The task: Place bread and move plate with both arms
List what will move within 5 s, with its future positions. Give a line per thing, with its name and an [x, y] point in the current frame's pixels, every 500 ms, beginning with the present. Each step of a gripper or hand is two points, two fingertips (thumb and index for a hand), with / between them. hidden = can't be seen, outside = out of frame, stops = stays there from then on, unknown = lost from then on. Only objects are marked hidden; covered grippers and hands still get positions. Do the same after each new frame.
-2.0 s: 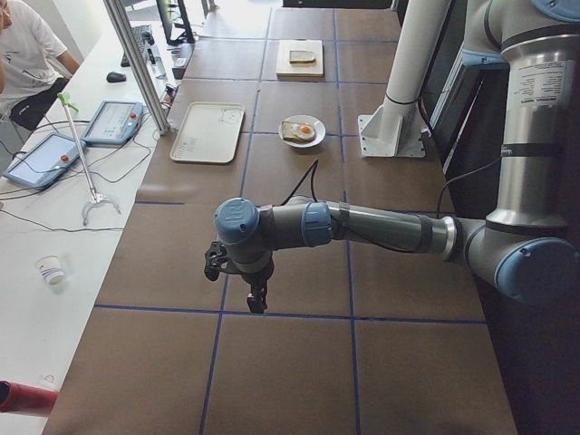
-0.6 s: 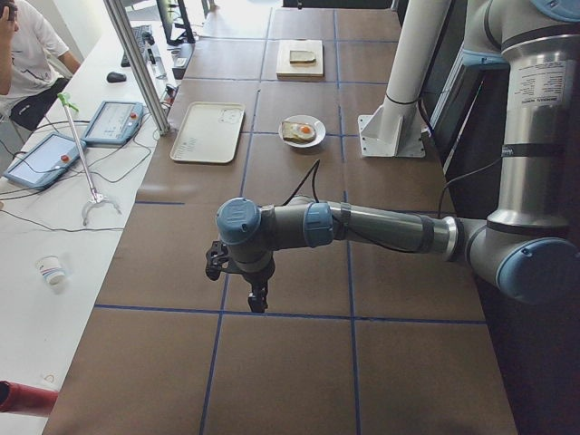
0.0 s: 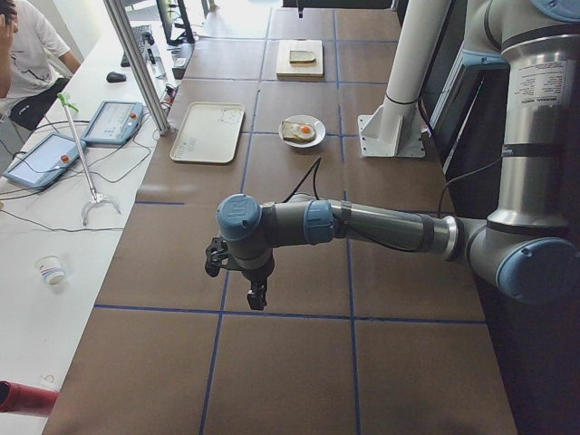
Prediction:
plain bread slice: [303, 56] [303, 56] [303, 56] [303, 56] [303, 56] [303, 56] [303, 57] [302, 58] [299, 63] [297, 81] [295, 105]
hand on the left: [9, 25]/[4, 14] [25, 55]/[23, 49] [41, 84]/[43, 84] [54, 110]/[59, 115] [49, 112]/[52, 118] [44, 115]/[46, 122] [35, 116]/[36, 124] [26, 118]/[28, 126] [28, 121]/[33, 128] [24, 119]/[29, 126] [17, 116]/[22, 122]
hand on the right: outside outside outside outside outside [70, 67]/[76, 71] outside outside outside outside [46, 69]/[53, 72]
robot's right gripper: [299, 19]/[298, 13] [300, 33]/[299, 28] [300, 47]/[300, 42] [301, 52]/[301, 48] [299, 53]/[298, 50] [299, 53]/[298, 51] [298, 52]/[298, 52] [299, 49]/[298, 49] [296, 50]/[296, 50] [293, 76]/[293, 76] [291, 98]/[291, 98]

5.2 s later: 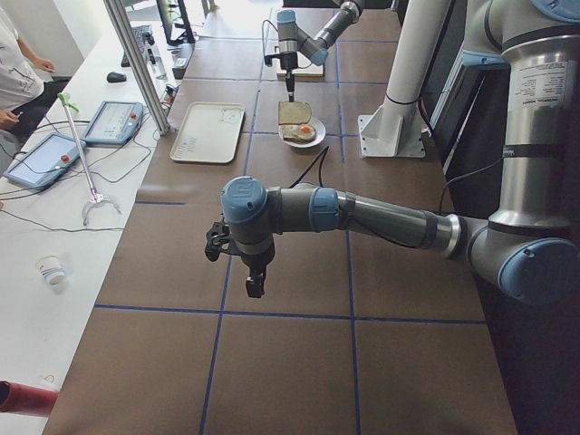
plain bread slice: [295, 113] [300, 123] stops
hand on the left: [14, 115]/[19, 121] [24, 96]/[28, 102] [35, 96]/[39, 100] [45, 99]/[50, 102] [53, 101]/[59, 103] stops
hand on the right: [46, 69]/[53, 72] [35, 69]/[40, 74] outside outside outside outside outside outside outside outside outside
robot's left gripper: [261, 293]/[268, 261] [261, 291]/[268, 259] [264, 291]/[271, 259] [264, 290]/[271, 258] [266, 291]/[273, 259] [265, 290]/[272, 258] [261, 271]/[270, 241] [278, 218]/[278, 193] [288, 180]/[284, 157] [287, 166]/[281, 144] [293, 158]/[287, 139]
robot's right gripper: [290, 102]/[290, 102] [296, 112]/[296, 112] [297, 114]/[297, 114] [296, 115]/[296, 115] [296, 115]/[296, 115] [296, 116]/[296, 116] [287, 107]/[289, 106] [271, 78]/[276, 77] [265, 66]/[270, 65] [272, 54]/[273, 48] [277, 47]/[278, 41]

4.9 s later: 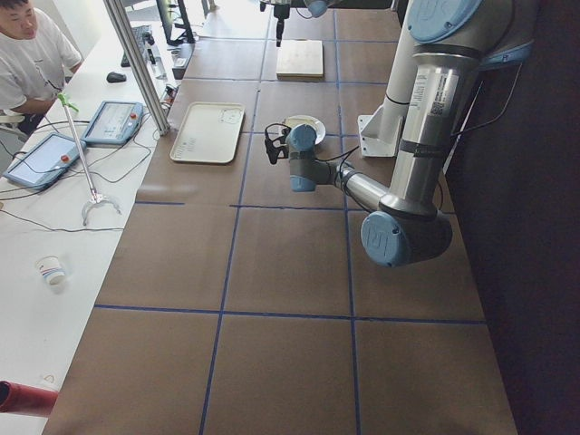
plain bread slice: [300, 127] [300, 127] [300, 127] [300, 127] [300, 127] [299, 126] [299, 126] [296, 125] [275, 120] [254, 115] [236, 112]
round white plate: [302, 131] [302, 131] [302, 131] [302, 131] [302, 131] [301, 130] [301, 130] [299, 128] [279, 124] [259, 119] [241, 117]
toast with fried egg: [298, 131] [298, 131] [298, 131] [298, 131] [298, 131] [298, 131] [298, 130] [295, 129] [275, 125] [255, 120] [237, 118]
hand on the left: [53, 101]/[59, 101] [53, 101]/[59, 102] [51, 90]/[55, 90] [42, 51]/[43, 47] [33, 13]/[30, 4] [35, 13]/[32, 5] [37, 15]/[34, 6] [40, 16]/[36, 8] [45, 15]/[42, 7] [50, 14]/[49, 5] [55, 13]/[54, 5]
robot's left gripper: [291, 161]/[285, 141] [302, 152]/[296, 134] [304, 150]/[300, 136] [304, 151]/[301, 140] [304, 150]/[301, 141] [304, 148]/[302, 140] [305, 147]/[303, 141] [304, 143]/[303, 141] [300, 129]/[299, 128] [278, 123]/[278, 122] [245, 128]/[245, 127]
robot's right gripper: [277, 47]/[278, 41] [279, 46]/[280, 40] [279, 46]/[280, 40] [279, 46]/[280, 40] [279, 46]/[280, 40] [280, 45]/[281, 40] [280, 45]/[281, 39] [280, 45]/[281, 39] [281, 44]/[282, 39] [284, 42]/[285, 36] [286, 41]/[287, 35]

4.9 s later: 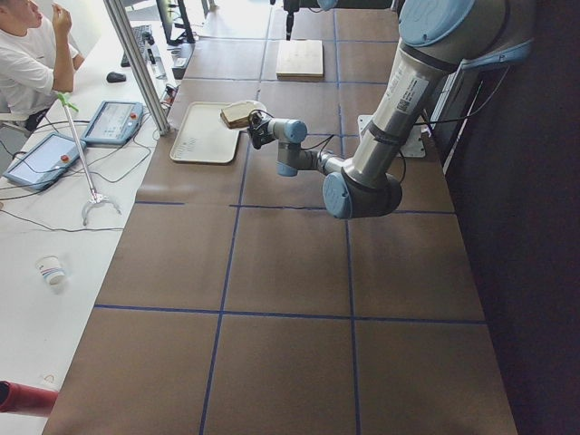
plain bread slice: [238, 111] [227, 116] [215, 120] stops
round white plate: [244, 116] [232, 120] [219, 125] stops
toast with fried egg: [239, 117] [227, 121] [216, 126] stops
hand on the left: [54, 14]/[53, 5] [56, 13]/[57, 5] [58, 13]/[60, 5] [56, 13]/[58, 5] [52, 13]/[55, 5] [50, 13]/[52, 5] [49, 13]/[51, 5] [48, 17]/[49, 8] [48, 20]/[47, 11] [48, 25]/[48, 17] [49, 33]/[54, 27]
robot's left gripper: [252, 127]/[251, 126] [231, 131]/[231, 130] [226, 135]/[225, 134] [229, 135]/[224, 127] [240, 129]/[234, 119] [248, 130]/[243, 116] [241, 171]/[241, 154] [233, 237]/[241, 220] [243, 292]/[255, 271] [258, 309]/[268, 283] [255, 306]/[267, 275]
robot's right gripper: [286, 41]/[287, 35] [287, 41]/[287, 35] [287, 41]/[288, 35] [287, 41]/[288, 36] [287, 41]/[288, 35] [285, 34]/[286, 28] [285, 23]/[285, 16] [291, 13]/[289, 6] [293, 10]/[291, 3] stops

